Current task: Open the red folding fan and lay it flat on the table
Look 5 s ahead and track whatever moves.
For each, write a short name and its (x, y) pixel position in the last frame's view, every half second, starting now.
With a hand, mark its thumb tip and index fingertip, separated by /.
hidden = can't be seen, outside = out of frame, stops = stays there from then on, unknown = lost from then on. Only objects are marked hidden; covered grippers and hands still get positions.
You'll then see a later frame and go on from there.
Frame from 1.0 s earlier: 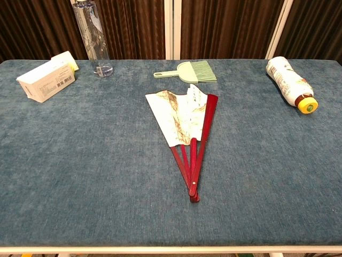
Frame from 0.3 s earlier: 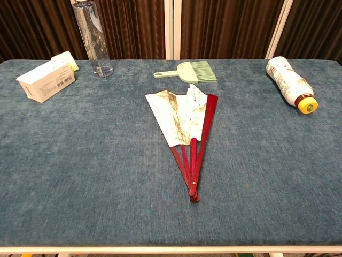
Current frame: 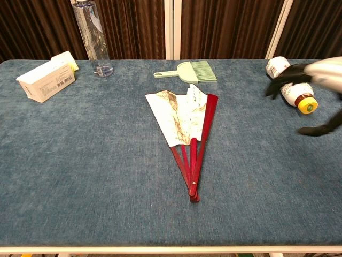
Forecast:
red folding fan: (185, 126) (185, 126) (181, 125) (184, 112) (177, 62) (157, 15) (143, 6) (141, 9) (137, 15) (139, 27) (159, 36)
left robot hand: outside outside outside outside outside (45, 48)/(60, 17) (117, 39)/(117, 20) (135, 20)/(115, 13) (127, 15)/(106, 11) (90, 36)/(72, 19) (67, 37)/(50, 31)
right robot hand: (298, 131)/(267, 95) (223, 139)/(204, 118) (202, 142)/(185, 124) (191, 120)/(178, 114) (184, 52)/(177, 45) (180, 1)/(176, 0) outside outside outside (160, 1)/(166, 0) (201, 8)/(200, 0)

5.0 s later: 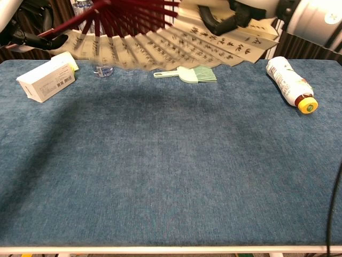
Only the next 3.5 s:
red folding fan: (159, 36) (177, 51) (187, 61) (187, 70) (185, 92) (187, 108) (189, 117) (189, 117)
left robot hand: (67, 37)/(50, 31) (68, 58)/(55, 49) (69, 64)/(56, 54) (75, 75)/(65, 63) (86, 97)/(83, 75) (93, 114)/(103, 70) (92, 119)/(105, 69) outside
right robot hand: (201, 8)/(200, 0) (220, 38)/(206, 25) (236, 50)/(221, 39) (245, 66)/(228, 56) (247, 92)/(227, 80) (264, 121)/(221, 88) (282, 140)/(231, 101) outside

